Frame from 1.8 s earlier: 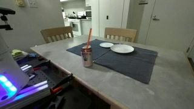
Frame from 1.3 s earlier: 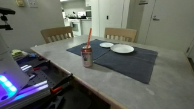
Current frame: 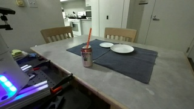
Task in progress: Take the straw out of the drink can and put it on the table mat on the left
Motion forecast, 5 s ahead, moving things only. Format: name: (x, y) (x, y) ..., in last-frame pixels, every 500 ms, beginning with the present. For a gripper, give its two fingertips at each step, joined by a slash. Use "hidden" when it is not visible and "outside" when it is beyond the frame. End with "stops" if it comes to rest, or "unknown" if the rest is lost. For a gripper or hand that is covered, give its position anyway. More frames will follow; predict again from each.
gripper: outside outside outside/(86, 2) (90, 6)/(93, 9) (94, 20)/(98, 21) (90, 28)/(96, 29) (84, 32)/(92, 33) (83, 34)/(89, 34) (84, 35)/(86, 35) (82, 35)/(87, 35) (82, 33)/(89, 34)

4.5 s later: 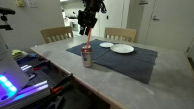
orange straw: (88, 46) (88, 46) (88, 46) (88, 46) (87, 46) (87, 46) (89, 44) (89, 40) (88, 31) (89, 23) (90, 15)
gripper: (83, 35)/(87, 35) (81, 33)/(89, 34) (84, 34)/(89, 35) (84, 33)/(91, 33) (87, 34)/(90, 34) (88, 34)/(89, 34) (91, 31)/(91, 31) (91, 26)/(92, 26) (89, 17)/(90, 17) (90, 6)/(90, 6) outside

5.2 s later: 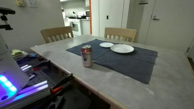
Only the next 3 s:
orange straw: (90, 12) (86, 6) (74, 9) (82, 23) (86, 32) (91, 41) (95, 51)
gripper: outside outside outside (81, 13)/(81, 13) (82, 25)/(82, 24) (88, 28)/(89, 27) (98, 22)/(97, 19)

